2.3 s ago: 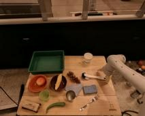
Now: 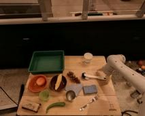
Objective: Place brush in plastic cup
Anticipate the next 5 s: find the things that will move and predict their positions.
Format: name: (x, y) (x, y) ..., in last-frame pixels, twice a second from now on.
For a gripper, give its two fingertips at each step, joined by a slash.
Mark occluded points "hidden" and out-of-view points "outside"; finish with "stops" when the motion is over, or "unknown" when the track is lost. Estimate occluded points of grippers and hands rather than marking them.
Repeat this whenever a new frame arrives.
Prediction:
white dish brush: (92, 77) (92, 77) (92, 77) (93, 78) (93, 78) (93, 79) (92, 79) (90, 79) (88, 79) (87, 79) (85, 79)
robot's right gripper: (107, 82)/(98, 71) (107, 82)/(97, 71) (107, 84)/(97, 73) (105, 84)/(95, 74) (100, 81)/(95, 76) (98, 77)/(98, 76) (99, 74)/(99, 74) (99, 73)/(99, 73) (98, 72)/(97, 72) (95, 72)/(95, 71) (93, 71)/(92, 70)

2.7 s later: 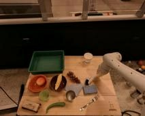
white dish brush: (93, 79) (91, 79) (89, 79) (88, 79) (86, 79) (85, 79) (83, 78) (81, 78) (80, 78) (78, 78) (76, 78)
robot's right gripper: (99, 76)/(98, 75) (99, 74)/(99, 73) (99, 73)/(99, 72) (98, 72)/(97, 71) (95, 71)/(94, 71) (91, 71)/(91, 70) (89, 70)/(88, 69) (87, 70)/(86, 69) (83, 70)/(83, 69) (82, 70)/(81, 70) (81, 70)/(80, 70)

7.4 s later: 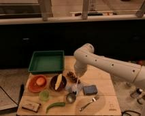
white dish brush: (76, 86) (76, 83) (72, 83) (69, 83) (64, 86) (58, 92) (54, 95) (50, 95) (46, 95) (43, 94) (42, 94)
robot's right gripper: (78, 77)/(77, 77) (78, 74)/(77, 74) (76, 73)/(75, 73) (71, 74)/(70, 74) (66, 78)/(65, 78) (59, 83)/(58, 83) (53, 86)/(52, 86) (49, 87)/(48, 87) (46, 86)/(45, 86) (43, 86)/(42, 86) (42, 85)/(41, 86)

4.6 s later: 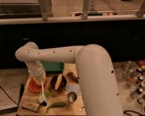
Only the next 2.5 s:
white dish brush: (43, 94) (43, 94) (43, 93) (43, 92) (44, 92) (46, 93)
robot's right gripper: (43, 86)/(42, 86) (42, 85)/(41, 85) (43, 85)/(42, 85) (45, 84)/(42, 85) (50, 82)/(36, 85) (52, 81)/(34, 85)

